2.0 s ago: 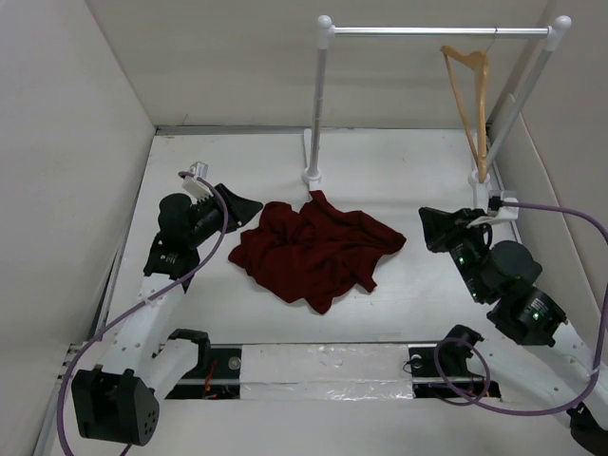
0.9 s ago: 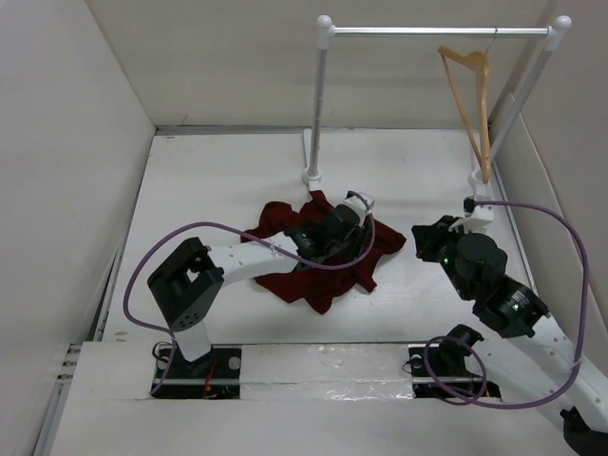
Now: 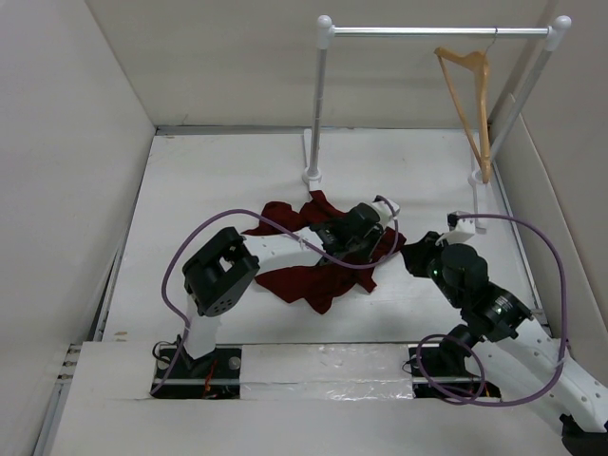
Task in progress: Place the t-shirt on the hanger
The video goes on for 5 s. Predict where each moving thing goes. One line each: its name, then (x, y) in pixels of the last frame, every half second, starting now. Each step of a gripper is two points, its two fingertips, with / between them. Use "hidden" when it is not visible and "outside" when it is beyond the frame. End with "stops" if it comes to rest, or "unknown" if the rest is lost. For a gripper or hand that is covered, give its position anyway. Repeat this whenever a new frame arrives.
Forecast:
dark red t-shirt: (314, 251) (313, 251) (312, 251) (312, 251) (312, 251) (305, 256) (297, 263) stops
robot's left gripper: (374, 247)/(374, 247) (374, 252)/(375, 252) (339, 254)/(339, 254) (344, 241)/(344, 241) (326, 240)/(343, 246) (311, 260)/(311, 260) (296, 263)/(299, 263) (360, 259)/(362, 261) (371, 272)/(374, 275) (371, 278)/(372, 279) (358, 249)/(358, 249)
robot's right gripper: (402, 244)/(405, 244) (394, 246)/(401, 248) (392, 242)/(399, 245) (387, 245)/(396, 249) (394, 239)/(400, 243) (381, 228)/(381, 228) (344, 201)/(344, 201) (393, 247)/(393, 247) (415, 231)/(417, 232) (412, 234)/(415, 235) (395, 253)/(395, 253)

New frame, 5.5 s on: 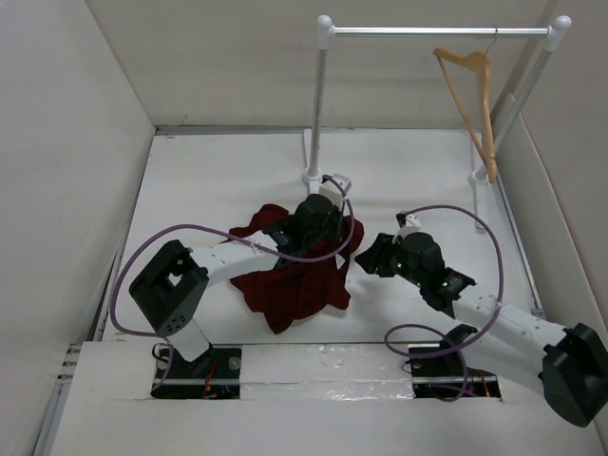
dark red t-shirt: (294, 262) (294, 262) (288, 261) (278, 259) (295, 255) stops
wooden hanger: (472, 100) (471, 99) (470, 100) (472, 99) (472, 99) (471, 100) (472, 99) (471, 100) (472, 99) (477, 92) (486, 88)
robot's left gripper: (343, 219)/(343, 219) (336, 216)/(336, 216) (310, 203)/(310, 203) (267, 203)/(267, 203) (294, 222)/(294, 222) (309, 217)/(309, 217) (325, 223)/(325, 223) (332, 217)/(332, 217) (334, 222)/(334, 222) stops
robot's right gripper: (356, 255)/(367, 256) (336, 267)/(347, 266) (316, 247)/(323, 245) (297, 221)/(304, 218) (327, 203)/(327, 203) (369, 215)/(369, 215) (359, 208)/(376, 209) (453, 84)/(463, 86) (483, 76)/(514, 87) (473, 93)/(479, 95) (485, 84)/(490, 85)

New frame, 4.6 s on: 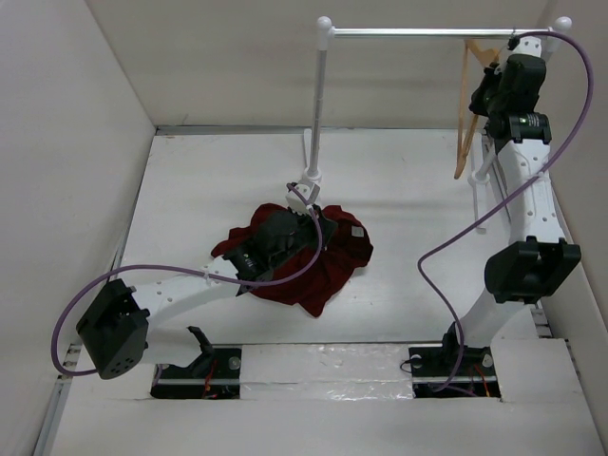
dark red t-shirt: (296, 256) (296, 256) (296, 256) (299, 253) (298, 249) (298, 249) (298, 249) (292, 245) (286, 239) stops
wooden hanger: (479, 88) (488, 87) (470, 127) (420, 189) (420, 244) (409, 248) (402, 238) (392, 234) (380, 230) (383, 228) (379, 223)
robot's left gripper: (335, 222)/(335, 222) (334, 223)/(334, 223) (333, 218)/(333, 218) (328, 196)/(328, 196) (317, 178)/(317, 178) (320, 179)/(320, 179) (320, 182)/(320, 182) (323, 188)/(323, 188) (305, 174)/(305, 174) (303, 167)/(303, 167) (304, 168)/(304, 168)
robot's right gripper: (477, 93)/(481, 93) (494, 78)/(499, 79) (474, 116)/(479, 118) (429, 183)/(433, 183) (427, 236)/(430, 235) (415, 239)/(418, 238) (407, 229)/(410, 228) (368, 232)/(371, 230) (374, 221)/(377, 220) (391, 222)/(394, 221) (388, 217)/(391, 215)

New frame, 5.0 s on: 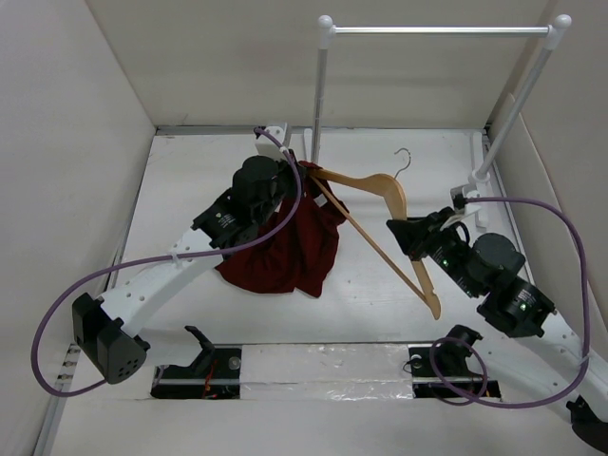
dark red t-shirt: (284, 236) (283, 236) (276, 217) (307, 168) (319, 186) (310, 192) (308, 193) (306, 196) (304, 194) (298, 189) (294, 197)
wooden hanger: (379, 223) (334, 219) (311, 189) (342, 149) (352, 165) (337, 175) (332, 175) (327, 176) (325, 175) (315, 171) (304, 181)
robot's left gripper: (304, 168)/(304, 168) (323, 173)/(323, 173) (331, 178)/(331, 178) (318, 174)/(333, 183) (295, 150)/(312, 149) (316, 144)/(336, 145) (319, 150)/(342, 142) (317, 141)/(336, 125) (333, 135)/(340, 128) (329, 138)/(332, 136) (314, 151)/(316, 149)
robot's right gripper: (388, 217)/(391, 215) (342, 215)/(345, 213) (316, 192)/(318, 191) (360, 162)/(362, 162) (369, 180)/(371, 179) (356, 190)/(359, 189) (348, 188)/(352, 187) (339, 193)/(343, 191) (337, 193)/(342, 191) (329, 202)/(334, 199) (355, 223)/(355, 223)

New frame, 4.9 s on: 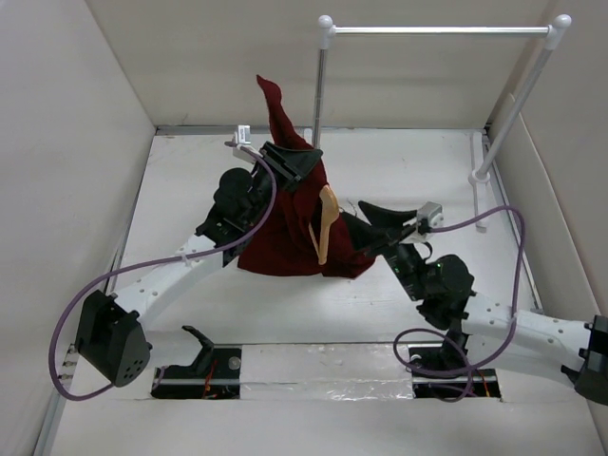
dark red t-shirt: (295, 198) (291, 197) (287, 196) (288, 194) (285, 192) (284, 200) (283, 212) (276, 225) (279, 233) stops
wooden hanger: (305, 181) (301, 181) (297, 181) (297, 170) (294, 158) (287, 169) (280, 188) (277, 216) (277, 220) (279, 221) (284, 221)
robot's left gripper: (316, 153)/(318, 151) (313, 152)/(314, 150) (308, 154)/(309, 152) (305, 139)/(306, 137) (294, 116)/(294, 113) (289, 96)/(289, 93) (272, 136)/(273, 135) (273, 169)/(274, 167) (274, 176)/(274, 174) stops
robot's right gripper: (344, 210)/(358, 201) (343, 251)/(356, 245) (342, 244)/(342, 244) (341, 258)/(341, 258) (323, 269)/(323, 269) (303, 290)/(303, 290) (323, 302)/(323, 302) (314, 293)/(332, 281) (292, 275)/(305, 262) (284, 259)/(290, 254) (289, 247)/(294, 245)

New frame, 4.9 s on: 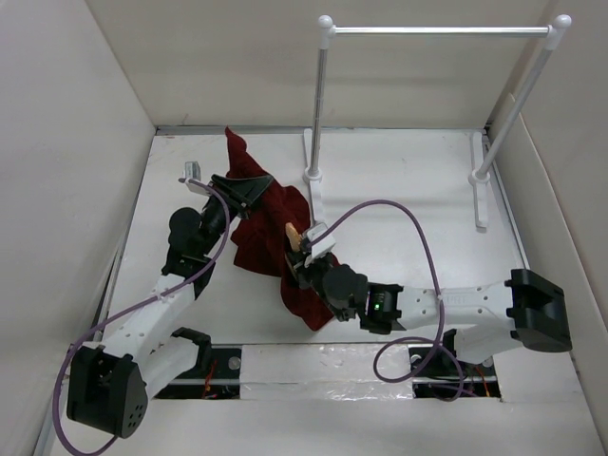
dark red t-shirt: (277, 234) (286, 233) (296, 229) (306, 223) (313, 215) (321, 204) (329, 194) (372, 224) (396, 223) (415, 205) (433, 185)
wooden hanger: (279, 221) (302, 221) (320, 216) (334, 207) (347, 191) (360, 171) (374, 150) (399, 154) (448, 136) (481, 111) (498, 93)
robot's left gripper: (271, 179)/(270, 177) (263, 169)/(270, 162) (244, 180)/(250, 177) (256, 179)/(273, 179) (274, 162)/(274, 162) (241, 151)/(241, 151) (218, 126)/(218, 126) (244, 175)/(255, 171) (281, 210)/(281, 210) (297, 234)/(297, 234) (298, 235)/(298, 235)
robot's right gripper: (289, 247)/(292, 246) (309, 249)/(313, 246) (345, 232)/(349, 230) (351, 232)/(355, 229) (356, 235)/(360, 233) (370, 235)/(373, 233) (392, 171)/(396, 168) (409, 155)/(414, 154) (456, 134)/(462, 134) (476, 109)/(481, 110) (506, 77)/(511, 78)

